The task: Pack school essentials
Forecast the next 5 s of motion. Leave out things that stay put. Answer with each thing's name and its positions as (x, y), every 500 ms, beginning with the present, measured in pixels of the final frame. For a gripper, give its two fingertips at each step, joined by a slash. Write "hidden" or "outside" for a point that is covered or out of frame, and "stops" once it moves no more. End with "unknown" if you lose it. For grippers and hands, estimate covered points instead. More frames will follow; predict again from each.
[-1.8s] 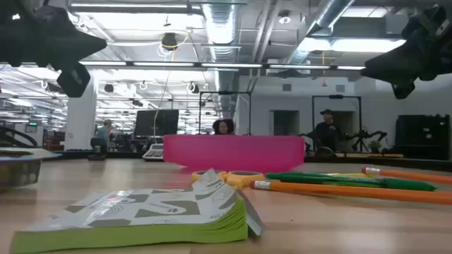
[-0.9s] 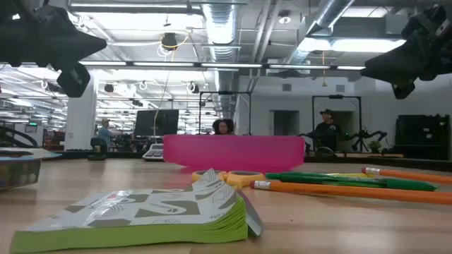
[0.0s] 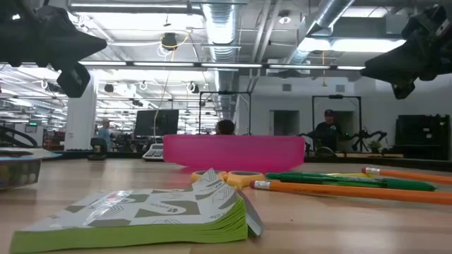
yellow-handled scissors: (232, 188) (232, 188) (232, 188) (232, 188) (232, 188) (232, 188) (232, 188) (232, 188) (232, 188) (219, 182) (208, 169)
robot's left gripper: (105, 47)/(105, 47) (106, 47)/(106, 47) (117, 60)/(117, 58) (111, 7)/outside outside (33, 34)/outside (114, 62)/(68, 18) (206, 116)/(215, 90) (199, 147)/(221, 143) (185, 191)/(206, 198) (190, 185)/(191, 185)
robot's right gripper: (366, 66)/(363, 72) (366, 66)/(363, 72) (365, 61)/(363, 70) (364, 25)/(360, 39) outside/(342, 17) outside (333, 7)/(331, 31) (365, 47)/(363, 67) (377, 46)/(372, 67) (376, 40)/(370, 62) (373, 41)/(368, 62)

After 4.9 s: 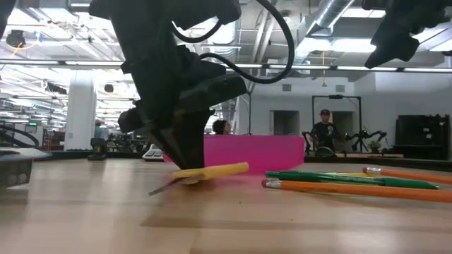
yellow-handled scissors: (203, 175) (230, 143) (251, 132) (264, 153) (276, 174) (278, 179) (278, 179) (278, 179) (269, 175) (257, 171) (271, 178)
orange pencil: (362, 190) (362, 190) (361, 191) (360, 191) (358, 192) (358, 192) (358, 192) (358, 192) (353, 193) (346, 193) (351, 194)
green pen: (352, 180) (352, 180) (366, 181) (402, 185) (437, 189) (444, 190) (444, 190) (444, 190) (444, 190) (444, 190) (438, 192)
robot's left gripper: (184, 194)/(186, 194) (217, 159)/(217, 159) (232, 124)/(232, 124) (234, 92)/(235, 92) (233, 89)/(234, 89) (207, 87)/(220, 78) (120, 55)/(135, 40) (97, 50)/(114, 39) (100, 50)/(118, 41) stops
robot's right gripper: (373, 41)/(369, 63) (370, 24)/(364, 50) (387, 10)/(379, 43) (368, 22)/(370, 52) (366, 82)/(363, 102) (379, 80)/(332, 92) (346, 124)/(289, 117) (318, 173)/(260, 160) (289, 181)/(256, 173) (278, 177)/(265, 174) (279, 152)/(263, 150)

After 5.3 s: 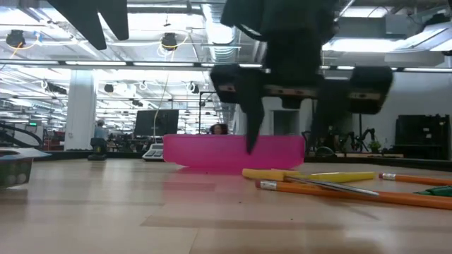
yellow-handled scissors: (294, 179) (315, 180) (288, 176) (288, 176) (289, 176) (295, 169) (305, 143) (311, 104) (284, 95) (270, 106) (258, 122)
orange pencil: (359, 194) (367, 194) (353, 191) (353, 191) (350, 191) (345, 193) (357, 193) stops
yellow highlighter: (338, 177) (338, 178) (367, 181) (367, 181) (363, 180) (346, 179) stops
green pen: (436, 192) (433, 190) (427, 189) stops
robot's left gripper: (104, 49)/(123, 41) (103, 52)/(122, 44) (96, 60)/(115, 54) (99, 59)/(119, 54) (99, 59)/(118, 54) (96, 59)/(115, 55) (96, 59)/(115, 55) (97, 59)/(116, 55) (97, 58)/(116, 53) stops
robot's right gripper: (311, 155)/(254, 147) (341, 183)/(272, 172) (305, 165)/(247, 156) (331, 172)/(271, 166) (319, 191)/(276, 184) (300, 191)/(292, 190) (294, 131)/(291, 131) (285, 79)/(285, 79) (246, 63)/(246, 63) (219, 89)/(219, 89) (212, 116)/(212, 116)

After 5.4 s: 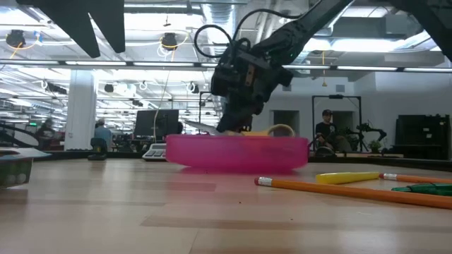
yellow-handled scissors: (249, 134) (253, 144) hidden hidden hidden hidden hidden hidden hidden hidden hidden
pink plastic pencil box: (237, 152) (251, 159) stops
orange pencil: (418, 180) (418, 180) (418, 180) (418, 180) (418, 180) (418, 180) (418, 180) (417, 177) (415, 170) (413, 164) (412, 185)
robot's left gripper: (97, 57)/(119, 53) (97, 57)/(118, 53) (97, 57)/(118, 53) (85, 57)/(102, 53) (16, 49)/outside (55, 50)/(35, 6) (131, 24)/outside (132, 26)/outside (130, 32)/outside (129, 34)/(138, 1) (128, 36)/(137, 4)
robot's right gripper: (218, 127)/(218, 127) (226, 149)/(226, 150) (228, 150)/(226, 157) (257, 84)/(252, 100) (347, 2)/(333, 26) (420, 10)/(410, 33) (414, 120)/(411, 127) (444, 191)/(440, 187) (451, 194)/(451, 194) (421, 158)/(421, 159) (428, 127)/(425, 129)

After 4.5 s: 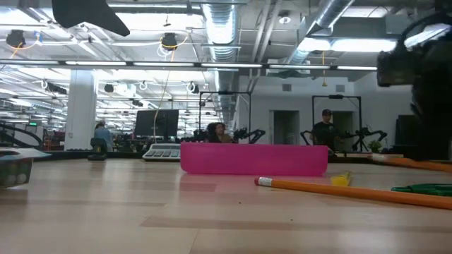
orange pencil: (413, 164) (412, 185) (414, 186) (413, 185) (410, 184) (404, 183) (399, 183) (399, 183) (397, 182) (393, 182) (390, 181)
yellow highlighter: (341, 180) (341, 180) (341, 180) (341, 180) (341, 180) (340, 180) (338, 179) (338, 179) (338, 179) (322, 177) (311, 175)
robot's left gripper: (129, 34)/(138, 1) (128, 36)/(137, 4) (126, 38)/(134, 8) (126, 39)/(135, 10) (126, 41)/(135, 13) (126, 41)/(135, 14) stops
robot's right gripper: (421, 158)/(421, 159) (428, 127)/(425, 129) outside outside outside outside outside outside outside outside outside

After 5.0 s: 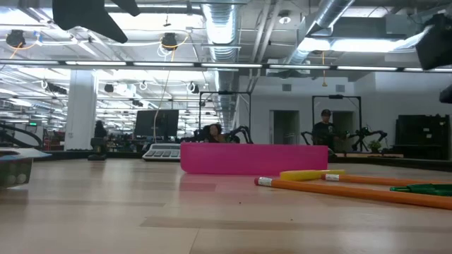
orange pencil: (390, 181) (390, 181) (384, 176) (378, 170) (371, 158) (348, 140) (355, 167) (374, 183) stops
green pen: (426, 190) (426, 190) (420, 189) (414, 188) (410, 188) stops
robot's right gripper: outside outside outside outside outside (424, 98)/(424, 98) (331, 46)/(331, 46) (372, 73)/(367, 79) (366, 120)/(353, 130) (354, 165)/(341, 167) (351, 198)/(344, 197)

